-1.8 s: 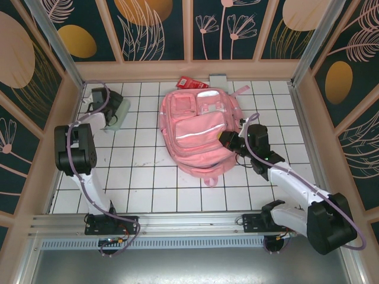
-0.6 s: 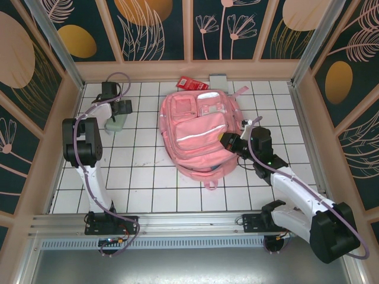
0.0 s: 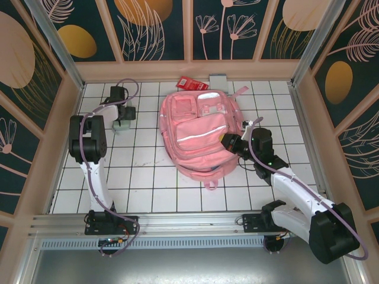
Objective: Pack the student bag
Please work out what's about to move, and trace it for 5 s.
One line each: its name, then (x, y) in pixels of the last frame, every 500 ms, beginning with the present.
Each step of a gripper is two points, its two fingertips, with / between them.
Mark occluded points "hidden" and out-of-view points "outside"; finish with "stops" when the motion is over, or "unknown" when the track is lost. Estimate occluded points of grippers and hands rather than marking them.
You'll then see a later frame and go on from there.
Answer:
pink backpack: (201, 134) (201, 134) (200, 133) (199, 132) (199, 131) (199, 129) (198, 128) (197, 128) stops
mint green pencil case: (122, 115) (122, 111) (144, 110) (181, 129) (202, 147) (214, 158) (217, 153) hidden hidden hidden hidden
robot's left gripper: (115, 115)/(130, 115) (113, 111)/(127, 109) (135, 108)/(149, 106) (176, 125)/(189, 130) (198, 144)/(209, 153) (209, 151)/(220, 161) (212, 149)/(222, 159) (203, 137)/(213, 144) (195, 129)/(208, 140) (185, 123)/(202, 135) (184, 128)/(202, 137)
robot's right gripper: (221, 137)/(221, 137) (220, 136)/(220, 136) (218, 121)/(218, 121) (218, 116)/(218, 116) (220, 114)/(220, 114) (220, 110)/(220, 110) (215, 111)/(215, 111) (215, 113)/(215, 113) (215, 112)/(215, 112) (213, 109)/(213, 109) (219, 120)/(222, 121)

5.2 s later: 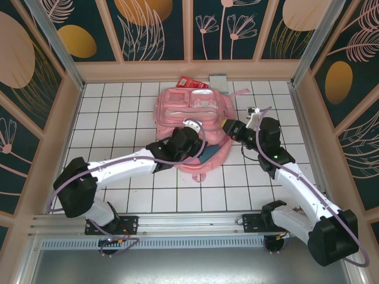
pink backpack: (195, 129) (195, 129) (196, 129) (191, 131) (177, 137) stops
grey and white notepad: (218, 85) (218, 85) (218, 85) (218, 85) (218, 85) (218, 85) (218, 85) (218, 85) (217, 85) (218, 92) (225, 107)
robot's left gripper: (184, 132)/(202, 140) (168, 136)/(188, 141) (153, 129)/(169, 127) (169, 125)/(170, 125) (150, 136)/(151, 135) (146, 139)/(148, 138) (143, 133)/(152, 130) (144, 131)/(156, 127) (145, 131)/(159, 128) stops
robot's right gripper: (223, 122)/(226, 124) (225, 126)/(230, 129) (224, 127)/(231, 130) (227, 130)/(234, 134) (207, 125)/(215, 129) (209, 112)/(218, 115) (227, 96)/(234, 100) (228, 91)/(232, 94) (225, 91)/(227, 92) (224, 96)/(224, 96) (232, 114)/(232, 115)

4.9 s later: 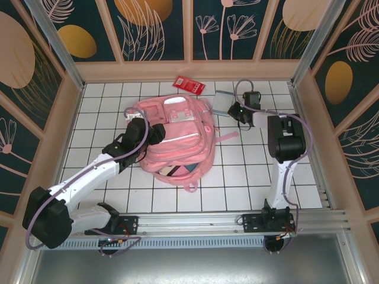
grey and white notepad: (223, 103) (235, 123) (238, 127) (240, 128) (240, 129) (239, 128) (238, 129) (241, 127) (244, 127) (242, 130) (240, 136)
robot's left gripper: (146, 131)/(160, 127) (152, 130)/(166, 128) (193, 122)/(207, 122) (220, 126)/(230, 126) (226, 129)/(236, 129) (227, 131)/(237, 130) (230, 134)/(237, 133) (234, 128)/(236, 128) stops
robot's right gripper: (230, 111)/(230, 111) (244, 130)/(244, 130) (250, 128)/(256, 133) (250, 130)/(255, 134) (248, 134)/(253, 137) (245, 133)/(248, 135) (248, 132)/(250, 134) (249, 131)/(251, 133) (249, 133)/(252, 135) (247, 131)/(252, 137) (247, 128)/(254, 135)

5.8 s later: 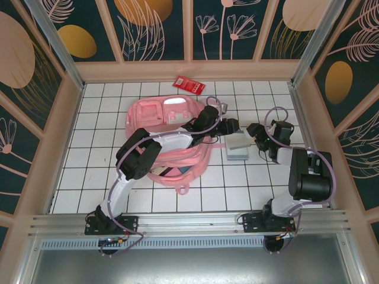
grey and white notepad: (237, 145) (236, 145) (235, 145) (234, 145) (235, 142) (235, 133) (235, 124) (236, 126) (237, 129) stops
robot's left gripper: (233, 125)/(238, 124) (219, 137)/(228, 135) (220, 147)/(229, 145) (223, 149)/(232, 147) (231, 147)/(233, 146) (230, 135)/(231, 134) (230, 130)/(231, 129) (216, 127)/(224, 126) (183, 126)/(191, 129) (179, 149)/(186, 156) (181, 152)/(188, 158)
robot's right gripper: (248, 128)/(254, 136) (247, 132)/(252, 139) (242, 140)/(246, 144) (240, 142)/(244, 145) (241, 141)/(246, 145) (244, 127)/(249, 134) (241, 124)/(242, 128) (243, 127)/(243, 128) (243, 129)/(244, 130) stops

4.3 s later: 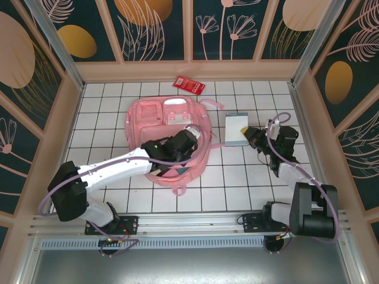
grey and white notepad: (237, 130) (236, 130) (236, 130) (236, 130) (230, 132) (206, 137) (192, 140) hidden hidden hidden hidden
robot's left gripper: (180, 144)/(187, 149) (180, 152)/(186, 158) (182, 155)/(188, 162) (182, 157)/(182, 158) (187, 133)/(187, 133) (186, 116)/(187, 116) stops
robot's right gripper: (242, 130)/(243, 131) (242, 130)/(243, 131) (242, 130)/(243, 131) (242, 130)/(243, 131) (240, 133)/(240, 134) (213, 145)/(214, 146) (193, 127)/(193, 128) (185, 113)/(188, 118) (189, 116)/(194, 123) (193, 123)/(197, 127) (191, 133)/(195, 136)

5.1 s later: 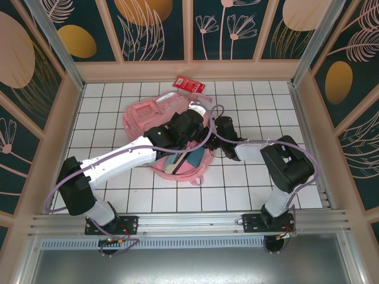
pink backpack: (171, 134) (171, 134) (171, 134) (166, 133) (156, 131) (150, 130) stops
red packet: (189, 85) (189, 85) (189, 85) (189, 85) (189, 85) (189, 85) (189, 85) (192, 89) (206, 107) (211, 124) (209, 124)
robot's left gripper: (188, 116)/(188, 117) (188, 118)/(189, 118) (187, 117)/(187, 117) (174, 109)/(174, 109) (159, 106)/(159, 106) (155, 106)/(155, 106) (156, 107)/(156, 107) (157, 107)/(157, 107) stops
robot's right gripper: (191, 135)/(193, 137) (190, 127)/(190, 127) (196, 129)/(198, 130) (214, 119)/(220, 122) (209, 105)/(215, 108) (203, 94)/(203, 94) (200, 91)/(200, 91) (201, 94)/(201, 94) (216, 118)/(216, 118) (212, 127)/(217, 130) (219, 127)/(226, 130)

